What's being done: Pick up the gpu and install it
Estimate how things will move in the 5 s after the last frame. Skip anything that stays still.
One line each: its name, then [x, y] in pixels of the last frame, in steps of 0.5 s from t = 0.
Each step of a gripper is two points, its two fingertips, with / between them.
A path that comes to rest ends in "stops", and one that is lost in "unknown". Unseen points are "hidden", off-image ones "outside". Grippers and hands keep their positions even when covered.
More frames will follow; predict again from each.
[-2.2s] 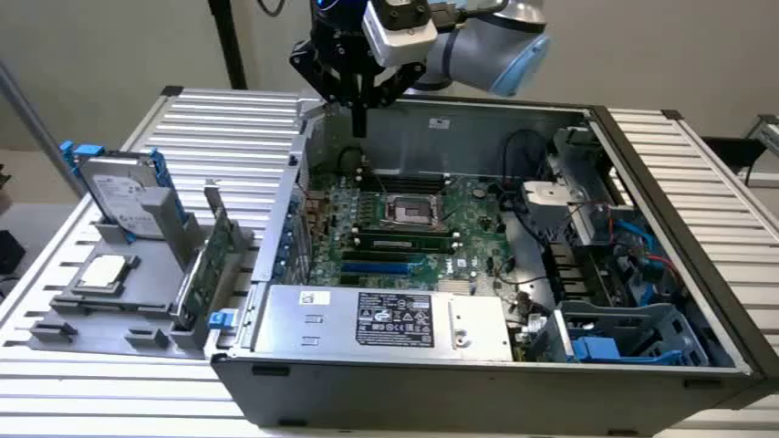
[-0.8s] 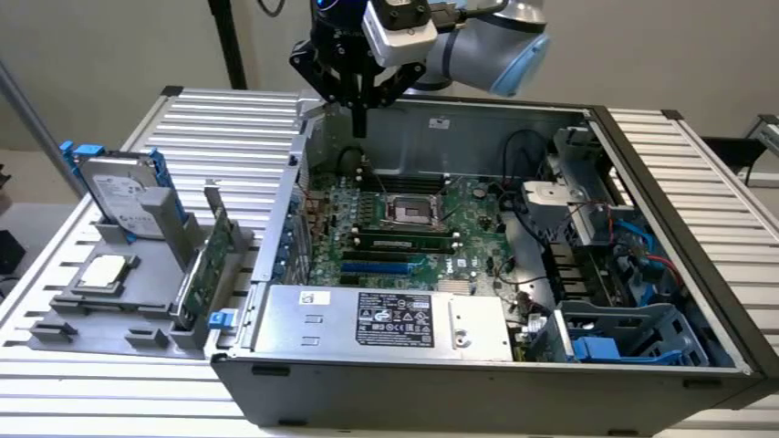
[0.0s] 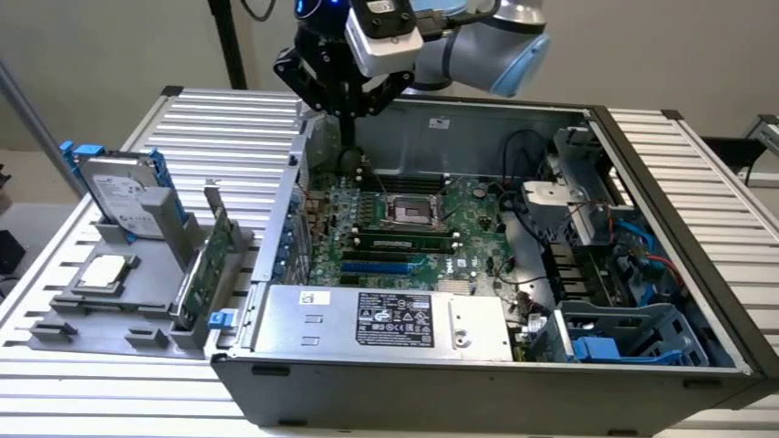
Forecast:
gripper: [350, 141]/[350, 141] [333, 146]/[333, 146] [311, 149]/[311, 149] [288, 151]/[288, 151] [266, 154]/[265, 154] [243, 156]/[242, 156] [220, 159]/[219, 159] [197, 162]/[196, 162] [174, 165]/[173, 165] [156, 167]/[155, 167] [156, 167]/[155, 167]

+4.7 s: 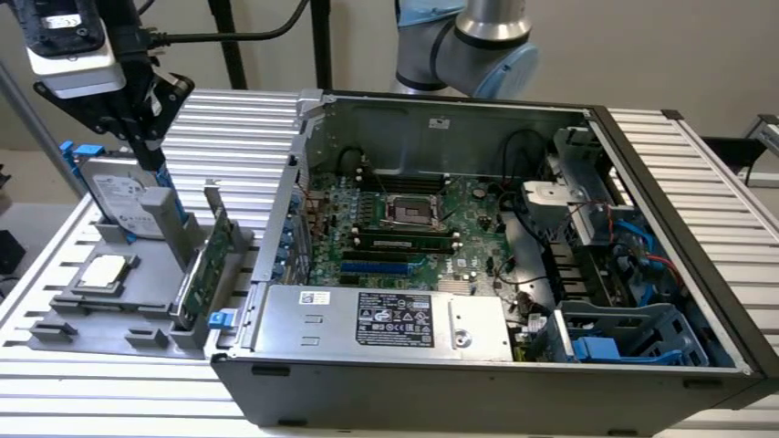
gripper: [156, 167]/[155, 167] [156, 167]/[155, 167] [156, 167]/[155, 167] [162, 168]/[148, 167] [171, 167]/[139, 166] [177, 168]/[133, 166] [180, 175]/[137, 173] [182, 182]/[140, 180] [185, 191]/[143, 188] [191, 200]/[149, 198] [196, 211]/[155, 209]

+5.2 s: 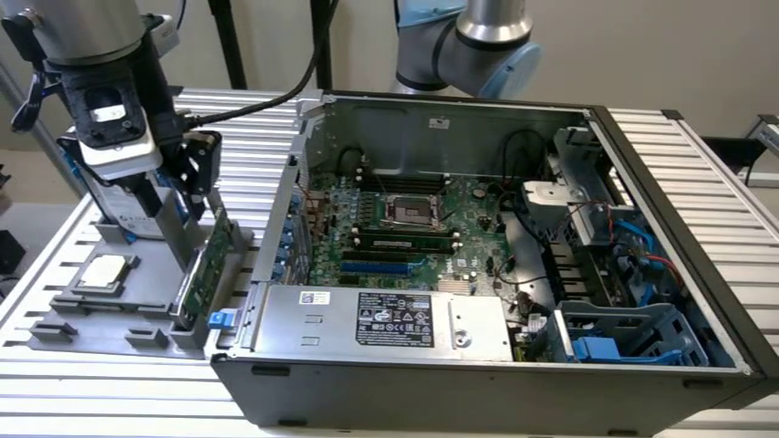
gripper: [199, 216]/[157, 213] [204, 225]/[162, 223] [206, 231]/[165, 229] [208, 237]/[168, 235] [210, 242]/[171, 240] [212, 248]/[174, 245] [214, 253]/[176, 250] [215, 258]/[178, 255] [214, 263]/[178, 259] [215, 267]/[180, 264] [217, 269]/[182, 265]

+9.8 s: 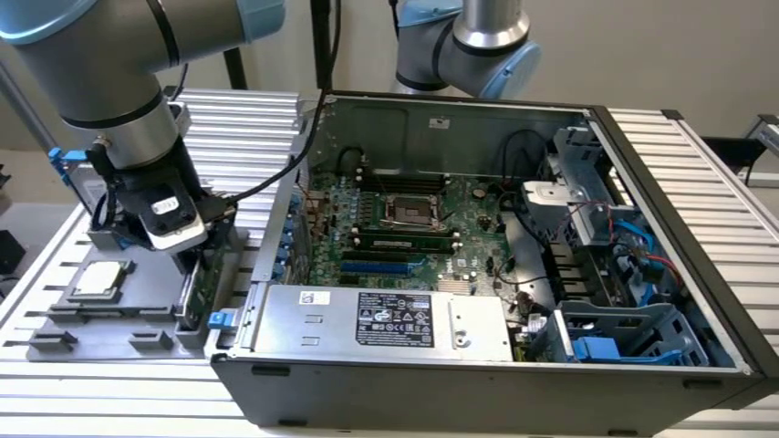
green graphics card: [204, 269] [204, 269] [203, 269] [201, 266] [197, 262] [193, 255] [188, 247] [186, 237] [187, 223] [197, 210] [213, 197]
gripper: [208, 266]/[193, 267] [208, 266]/[193, 267] [207, 267]/[194, 267] [207, 266]/[193, 266] [204, 259]/[190, 259] [199, 247]/[184, 247] [193, 234]/[178, 234] [189, 220]/[174, 220] [191, 206]/[174, 205] [201, 190]/[185, 189] [217, 173]/[199, 172]

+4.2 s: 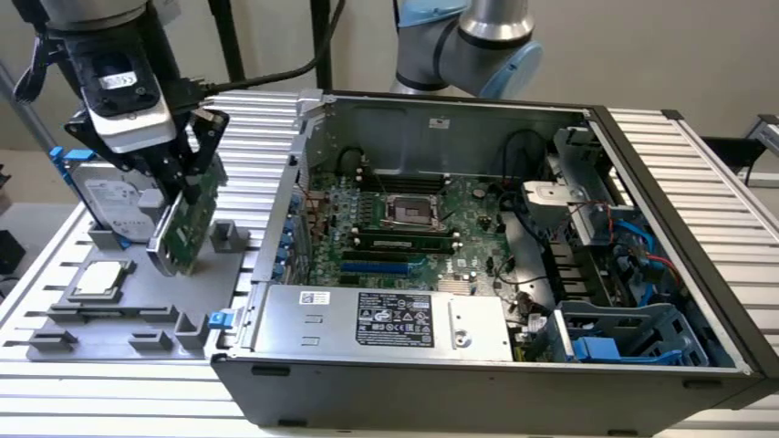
green graphics card: [187, 218] [203, 205] [219, 192] [235, 180] [251, 167] [272, 165] [293, 165] [319, 169] [347, 175] [375, 180] [400, 178]
gripper: [194, 199]/[177, 199] [207, 183]/[190, 183] [223, 166]/[206, 165] [242, 147]/[223, 146] [263, 135]/[244, 134] [286, 134]/[268, 133] [311, 136]/[292, 135] [336, 141]/[317, 140] [362, 147]/[343, 146] [386, 151]/[368, 151] [409, 154]/[392, 153]

